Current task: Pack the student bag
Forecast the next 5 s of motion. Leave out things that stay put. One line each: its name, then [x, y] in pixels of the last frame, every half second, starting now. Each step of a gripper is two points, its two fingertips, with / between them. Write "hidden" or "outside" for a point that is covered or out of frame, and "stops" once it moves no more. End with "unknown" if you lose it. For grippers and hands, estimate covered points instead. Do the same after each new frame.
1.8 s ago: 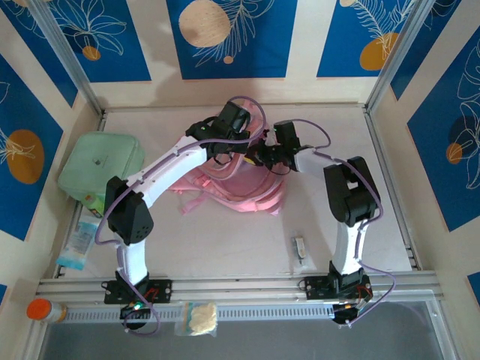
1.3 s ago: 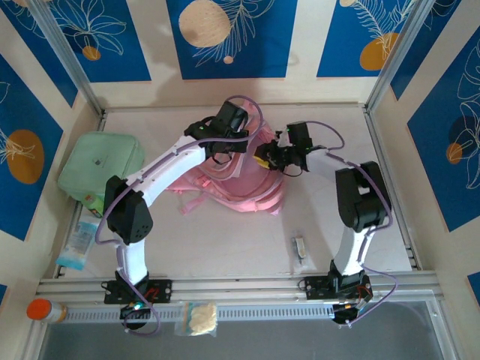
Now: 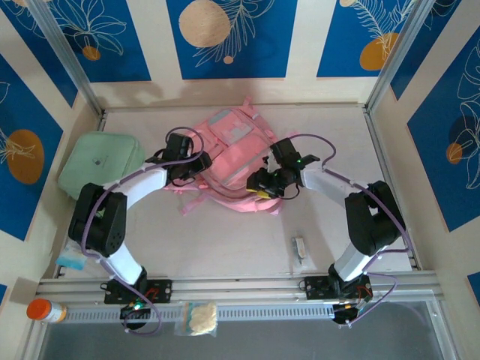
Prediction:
pink backpack: [234, 158] [234, 158] [234, 158] [238, 156] [242, 153] [244, 152] [245, 152] [246, 151] [246, 151] [250, 153] [252, 155]
robot's left gripper: [194, 169]/[207, 162] [197, 171]/[203, 166] [200, 173]/[205, 168] [206, 174]/[209, 171] [215, 170]/[215, 170] [223, 171]/[223, 171] [224, 170]/[224, 170] [224, 170]/[224, 170] [223, 169]/[224, 169] [207, 158]/[207, 158] [223, 173]/[225, 169]
robot's right gripper: [249, 189]/[259, 193] [251, 188]/[260, 192] [252, 188]/[262, 192] [255, 185]/[264, 190] [262, 167]/[272, 172] [269, 170]/[283, 175] [237, 186]/[245, 190] [233, 184]/[240, 188] [238, 186]/[239, 186] [255, 189]/[255, 189] [255, 191]/[255, 191]

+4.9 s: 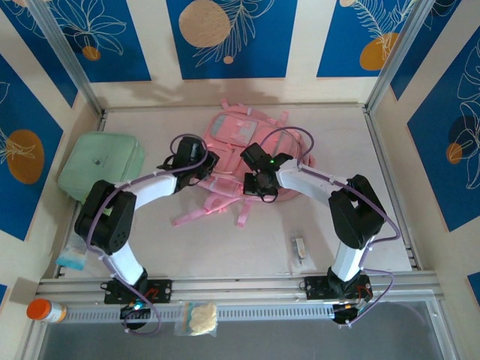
pink backpack: [252, 155] [251, 155] [251, 155] [244, 148] [242, 147] [240, 147] [239, 147] [239, 147] [238, 147] [233, 150] [232, 155]
robot's left gripper: [216, 162]/[218, 159] [237, 185]/[241, 178] [239, 180]/[240, 177] [230, 172]/[230, 172] [215, 163]/[216, 162] [225, 172]/[228, 167] [238, 182]/[242, 175] [235, 187]/[237, 180] [237, 179]/[238, 178] [221, 171]/[221, 171] [198, 166]/[198, 166]
robot's right gripper: [254, 191]/[254, 191] [254, 193]/[254, 193] [254, 192]/[255, 192] [261, 191]/[262, 191] [255, 189]/[255, 189] [253, 190]/[254, 190] [254, 188]/[254, 188] [253, 188]/[253, 188] [254, 188]/[254, 188] [264, 176]/[264, 176] [251, 185]/[251, 185]

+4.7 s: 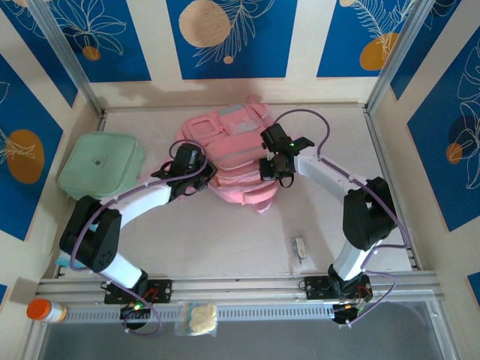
pink backpack: [230, 151] [233, 157] [234, 158] [235, 158] [235, 158] [229, 161] [222, 164] [219, 166] stops
robot's left gripper: [213, 169]/[213, 169] [192, 158]/[197, 155] [206, 184]/[213, 174] [218, 189]/[223, 179] [221, 184]/[221, 184] [202, 180]/[202, 180] [189, 181]/[189, 180] [182, 183]/[186, 179] [196, 188]/[203, 183] [210, 195]/[221, 190] [213, 195]/[226, 190]
robot's right gripper: [270, 175]/[270, 175] [239, 188]/[240, 188] [233, 191]/[233, 191] [233, 192]/[233, 192] [235, 194]/[235, 194] [249, 194]/[249, 194] [259, 179]/[260, 179] [257, 181]/[262, 180] [239, 172]/[250, 174] [235, 173]/[239, 174] [235, 170]/[235, 170]

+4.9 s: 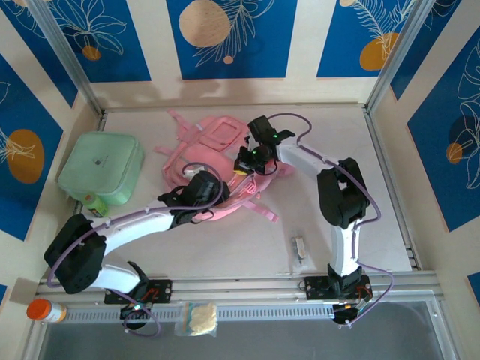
robot's left gripper: [213, 194]/[225, 189] [213, 193]/[231, 185] [207, 197]/[231, 185] [201, 195]/[221, 184] [201, 197]/[215, 191] [208, 194]/[220, 190] [212, 191]/[216, 189] [212, 189]/[213, 189] [209, 192]/[209, 192] [227, 194]/[227, 194] [230, 195]/[230, 195]
robot's right gripper: [236, 172]/[236, 172] [232, 172]/[233, 172] [231, 173]/[231, 173] [229, 172]/[229, 172] [229, 173]/[229, 173] [229, 173]/[229, 173] [229, 171]/[229, 171] [231, 169]/[231, 169] [233, 167]/[233, 167] [237, 161]/[244, 166] [235, 176]/[235, 176]

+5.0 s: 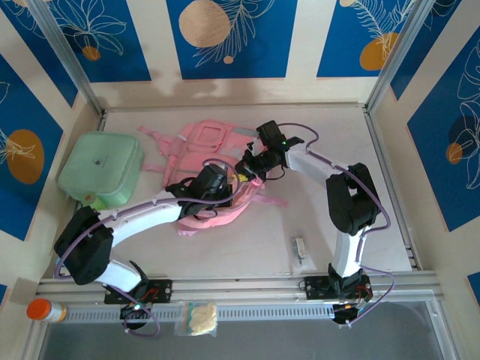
pink backpack: [215, 172] [220, 172] [225, 172] [228, 170] [230, 167] [231, 163] stops
small eraser in clear wrapper: [300, 250] [300, 250] [300, 250] [300, 250] [300, 250] [300, 250] [300, 250] [300, 250] [300, 250] [296, 248] [290, 246]
robot's left gripper: [230, 195]/[230, 195] [212, 190]/[212, 190] [220, 196]/[220, 196] [231, 199]/[231, 199] [214, 192]/[214, 192] [207, 185]/[207, 185] [207, 186]/[213, 186] [215, 198]/[237, 198] [232, 185]/[253, 178] [231, 182]/[251, 174] [230, 183]/[251, 175]
robot's right gripper: [235, 176]/[235, 176] [252, 163]/[252, 163] [246, 172]/[257, 184] [250, 179]/[250, 180] [263, 167]/[264, 168] [261, 162]/[262, 163] [263, 156]/[275, 163] [282, 197]/[305, 206] [288, 239]/[315, 250] [280, 244]/[306, 254] [275, 240]/[299, 250]

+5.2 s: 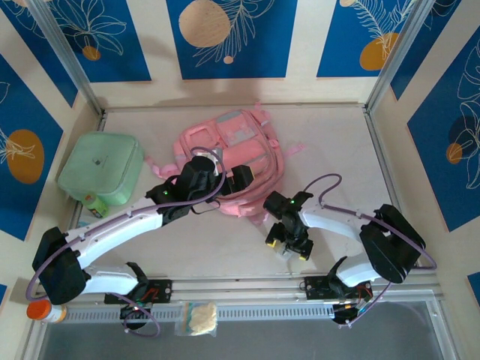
pink backpack: [230, 162] [230, 162] [230, 162] [230, 162] [230, 162] [230, 162] [232, 162] [239, 163] [243, 164] stops
small eraser in clear wrapper: [289, 246] [289, 241] [289, 235] [293, 227] [297, 220] [294, 218] [287, 208] [276, 188] [267, 174] hidden hidden
robot's left gripper: [230, 182]/[251, 174] [229, 182]/[250, 175] [229, 182]/[251, 176] [224, 171]/[245, 185] [226, 168]/[240, 185] [230, 171]/[235, 177] [235, 174]/[236, 174] [254, 165]/[254, 165] stops
robot's right gripper: [277, 245]/[301, 255] [277, 246]/[291, 252] [278, 245]/[289, 250] [287, 227]/[297, 232] [289, 222]/[299, 227] [287, 222]/[297, 226] [280, 211]/[289, 215] [274, 190]/[283, 194] [258, 172]/[266, 177] [262, 169]/[268, 174] [258, 163]/[259, 164]

